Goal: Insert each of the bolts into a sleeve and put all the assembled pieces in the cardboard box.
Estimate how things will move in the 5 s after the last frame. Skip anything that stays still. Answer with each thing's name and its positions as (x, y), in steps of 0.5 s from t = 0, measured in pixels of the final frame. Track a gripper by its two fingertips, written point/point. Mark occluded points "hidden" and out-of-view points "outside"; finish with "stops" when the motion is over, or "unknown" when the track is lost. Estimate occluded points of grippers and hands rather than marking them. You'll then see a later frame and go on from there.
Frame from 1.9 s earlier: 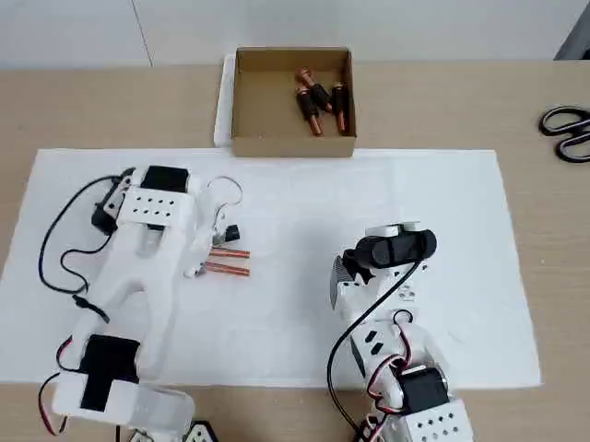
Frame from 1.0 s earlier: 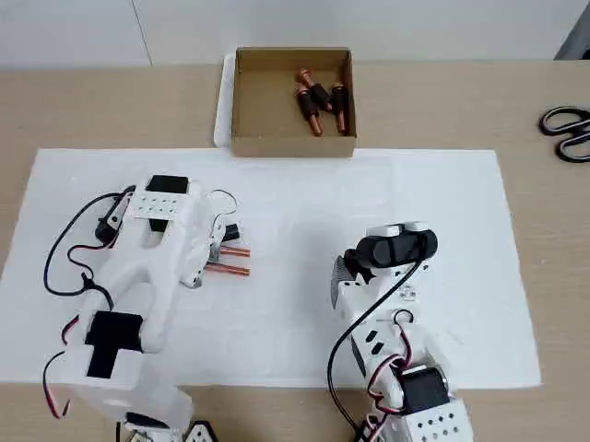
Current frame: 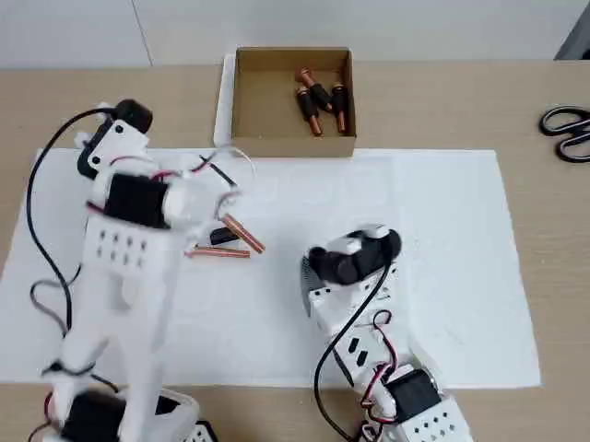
copper bolt: (234, 226) (222, 149) (268, 133) (311, 180) (322, 194) (317, 190) (316, 198) (317, 210) (318, 221) (331, 220) (385, 200)
black sleeve: (319, 260) (313, 235) (312, 221) hidden hidden hidden hidden hidden hidden (332, 215) (386, 195)
left gripper: (218, 204)/(216, 215) (202, 129)/(215, 129) (250, 112)/(272, 112) (295, 161)/(317, 166) (311, 174)/(332, 181) (304, 167)/(327, 175) (300, 174)/(330, 190) (298, 185)/(336, 211) (280, 184)/(323, 213) (198, 150)/(235, 155) (147, 164)/(155, 165)
right gripper: (305, 258)/(326, 250) (299, 232)/(320, 220) (297, 219)/(319, 204) (299, 218)/(321, 201) (300, 218)/(322, 202) (300, 218)/(322, 202) (300, 218)/(323, 202) (302, 218)/(324, 202) (303, 217)/(325, 201) (318, 209)/(343, 196) (373, 175)/(397, 167)

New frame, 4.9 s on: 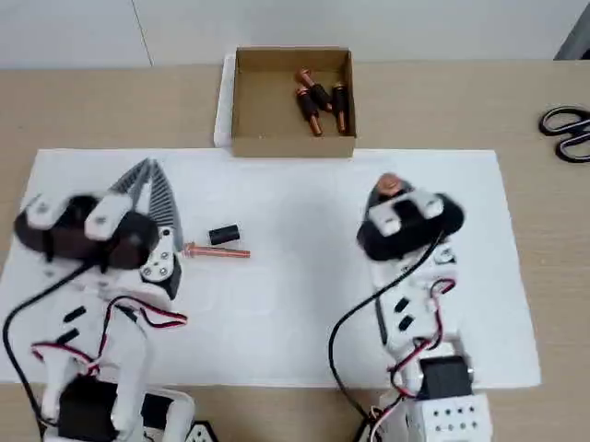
copper bolt: (385, 200) hidden hidden hidden hidden hidden hidden (280, 112) hidden (280, 112) (280, 112)
black sleeve: (386, 195) hidden hidden hidden hidden hidden hidden (277, 105) hidden (277, 105) (277, 105)
left gripper: (147, 159)/(156, 160) (147, 184)/(154, 185) (147, 184)/(154, 185) (147, 184)/(154, 185) (153, 188)/(159, 188) (148, 189)/(156, 189) (117, 190)/(124, 190) (98, 191)/(104, 191) stops
right gripper: (374, 191)/(399, 182) (367, 112)/(389, 108) (329, 106)/(349, 101) (291, 99)/(309, 95) (280, 103)/(297, 98) (277, 104)/(315, 83) (286, 105)/(320, 89) (291, 120)/(320, 106) (263, 167)/(285, 153) (224, 190)/(245, 175) (214, 229)/(235, 212)

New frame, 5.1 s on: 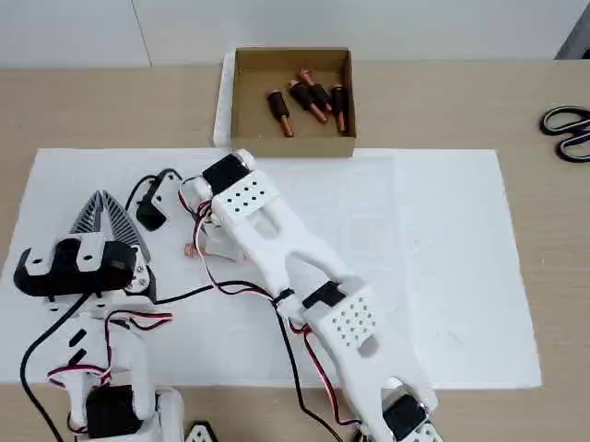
copper bolt: (217, 251) (217, 251) (217, 251) (217, 251) (215, 258) (207, 285) stops
right gripper: (214, 238)/(234, 220) (210, 242)/(230, 223) (212, 245)/(230, 224) (213, 246)/(230, 224) (208, 249)/(225, 229) (203, 259)/(220, 239) (203, 259)/(221, 239) (203, 257)/(221, 237) (202, 253)/(222, 235) (204, 255)/(222, 237) (206, 261)/(220, 242)

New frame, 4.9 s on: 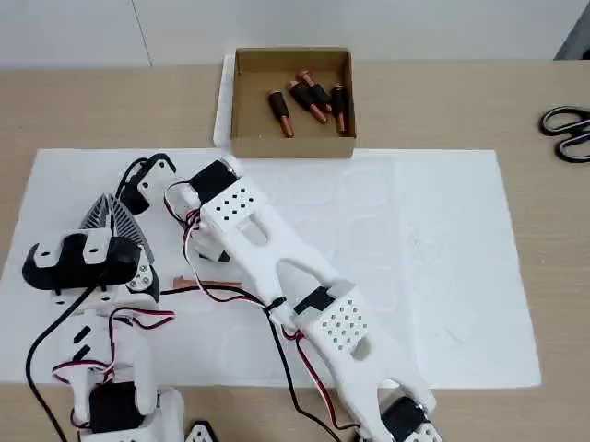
black sleeve: (216, 253) hidden hidden hidden hidden (393, 206) (380, 215) (360, 231) (356, 235) stops
left gripper: (104, 193)/(111, 193) (103, 193)/(110, 193) (103, 193)/(110, 193) (124, 197)/(130, 198) (176, 207)/(183, 208) (198, 203)/(206, 204) (193, 207)/(200, 209) (184, 223)/(189, 227) (182, 245)/(187, 253) (181, 263)/(186, 276) (184, 273)/(188, 290)
right gripper: (207, 260)/(222, 240) (200, 268)/(212, 251) (217, 238)/(230, 223) (251, 204)/(265, 190) (301, 186)/(320, 176) (357, 202)/(380, 193) (369, 221)/(393, 214) (349, 230)/(371, 224) (344, 233)/(366, 227) stops

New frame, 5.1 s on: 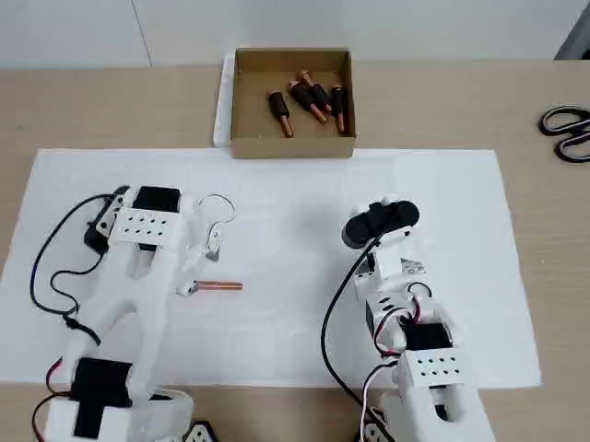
copper bolt: (207, 285) (207, 285) (211, 282) (213, 245) (208, 167) (219, 109) (302, 131) (325, 152) (323, 163) (322, 169) (320, 174)
black sleeve: (356, 235) (356, 235) (356, 235) (353, 229) (345, 215) (340, 202) (343, 192) (343, 194) (344, 190) hidden hidden
left gripper: (185, 274)/(189, 292) (192, 277)/(193, 295) (203, 275)/(202, 289) (208, 236)/(209, 245) (199, 155)/(210, 158) (209, 95)/(228, 94) (292, 116)/(314, 115) (313, 136)/(338, 137) (313, 146)/(335, 149) (313, 152)/(335, 156) (310, 159)/(332, 163)
right gripper: (344, 233)/(366, 227) (344, 233)/(366, 227) (344, 233)/(366, 227) (341, 227)/(364, 221) (332, 213)/(356, 205) (326, 200)/(350, 189) (329, 191)/(353, 177) (328, 193)/(351, 180) (325, 191)/(349, 177) (316, 195)/(338, 182) (312, 196)/(333, 183)

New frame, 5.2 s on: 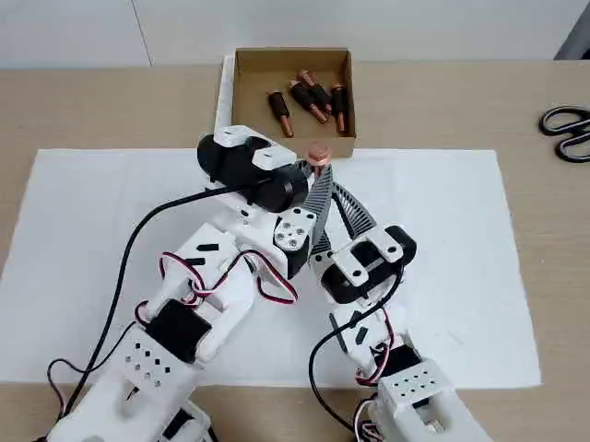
copper bolt: (319, 176) (310, 176) (309, 173) (315, 189) (342, 178) (382, 139) hidden hidden hidden hidden (300, 115)
black sleeve: hidden (317, 200) (318, 197) (319, 196) (343, 174) (383, 138) hidden hidden hidden hidden (299, 117)
left gripper: (309, 161)/(330, 165) (296, 163)/(317, 164) (282, 164)/(324, 183) (272, 163)/(330, 193) (223, 169)/(262, 188) (143, 180)/(149, 180) stops
right gripper: (312, 195)/(333, 182) (302, 197)/(324, 183) (305, 195)/(326, 182) (307, 193)/(330, 180) (330, 170)/(355, 160) (370, 131)/(395, 126) (340, 122)/(364, 117) (310, 113)/(332, 108) (287, 107)/(308, 101) (289, 112)/(315, 103) (291, 117)/(323, 106)

